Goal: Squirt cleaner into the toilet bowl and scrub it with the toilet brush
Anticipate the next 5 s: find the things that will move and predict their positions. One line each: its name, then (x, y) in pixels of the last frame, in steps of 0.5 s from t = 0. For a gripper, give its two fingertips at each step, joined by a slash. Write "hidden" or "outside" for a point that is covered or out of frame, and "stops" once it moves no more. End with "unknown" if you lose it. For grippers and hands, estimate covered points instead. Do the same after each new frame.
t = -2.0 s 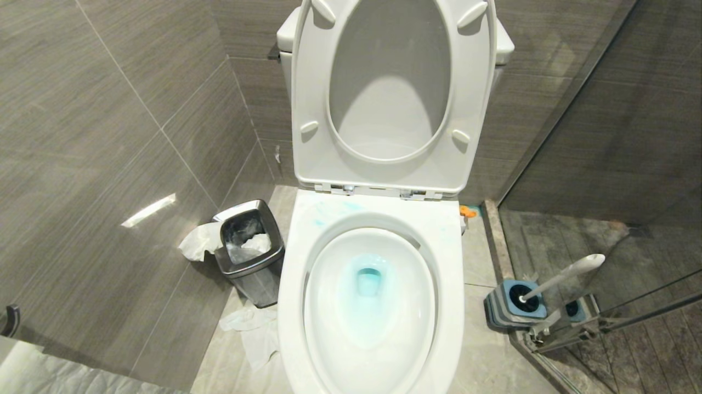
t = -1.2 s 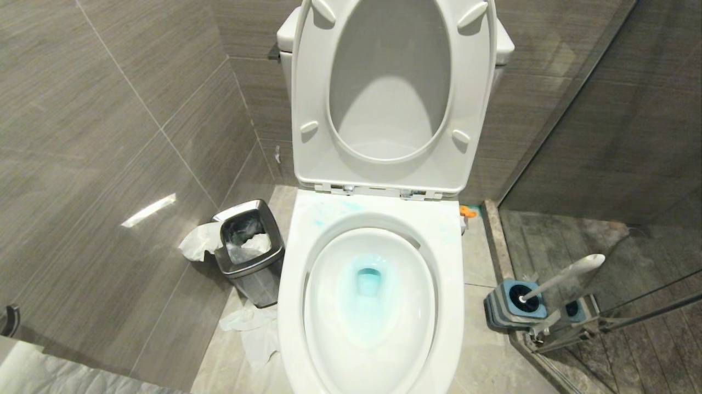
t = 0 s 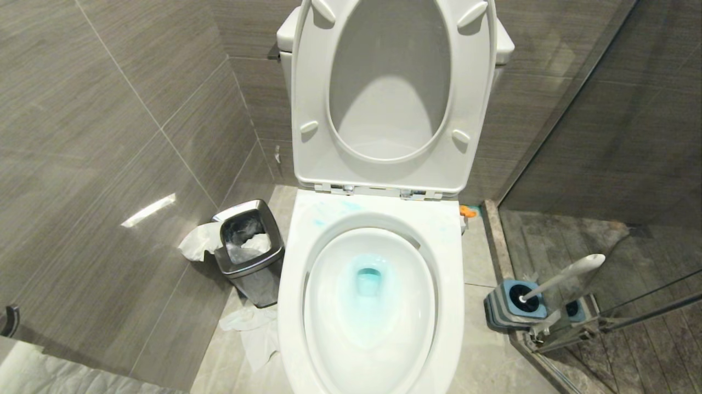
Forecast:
white toilet lid: (392, 83) (392, 83) (392, 83) (392, 83) (392, 83) (392, 83) (392, 83) (392, 83) (398, 73) (403, 65) (408, 59)
white toilet seat: (392, 83) (392, 83) (392, 83) (392, 83) (392, 83) (392, 83) (392, 83) (392, 83) (399, 73) (404, 65) (409, 59)

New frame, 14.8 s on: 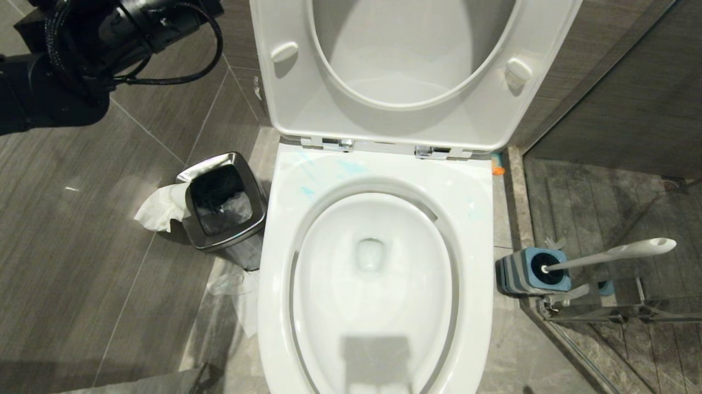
white toilet lid: (408, 59) (411, 58) (414, 56) (413, 60) (410, 67) (405, 75) (401, 79) (401, 82) (401, 86) (401, 93) (402, 104)
white toilet seat: (409, 59) (414, 58) (419, 56) (419, 62) (415, 73) (408, 89) (402, 131) (399, 173) (397, 200) (395, 219) (392, 235)
robot's left gripper: outside outside outside outside (231, 8)/(230, 8) (206, 24)/(205, 23) outside outside outside outside outside

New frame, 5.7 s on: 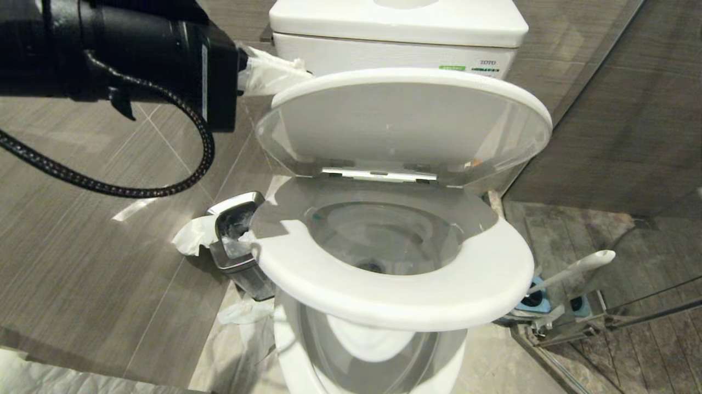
white toilet lid: (401, 128) (398, 207) (392, 241) (386, 271) (380, 291) stops
white toilet seat: (391, 253) (388, 265) (385, 276) (382, 286) (378, 294) stops
robot's left gripper: (313, 76)/(314, 77) (343, 178)/(344, 180) (342, 251)/(343, 252) (338, 269)/(339, 271) (333, 281)/(334, 282) (345, 289)/(346, 290) (351, 273)/(352, 274) (329, 165)/(330, 166) (192, 77)/(194, 77) outside outside

